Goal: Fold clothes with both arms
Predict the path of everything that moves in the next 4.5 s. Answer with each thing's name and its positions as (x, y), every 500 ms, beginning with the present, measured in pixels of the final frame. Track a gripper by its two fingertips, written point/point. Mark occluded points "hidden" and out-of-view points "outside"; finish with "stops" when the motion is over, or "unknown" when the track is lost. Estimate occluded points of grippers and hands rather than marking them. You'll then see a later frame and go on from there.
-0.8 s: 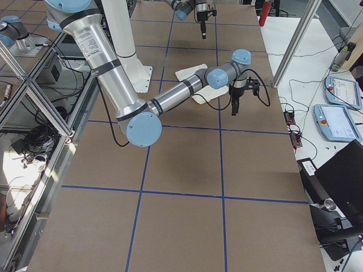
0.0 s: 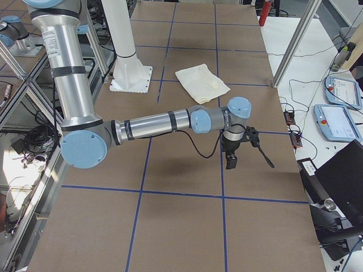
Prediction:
robot's right gripper: (225, 150)/(229, 166) (208, 167)/(211, 185) (207, 168)/(211, 186) (206, 170)/(209, 188) (203, 172)/(205, 191) (205, 168)/(205, 188) (202, 165)/(201, 185) stops

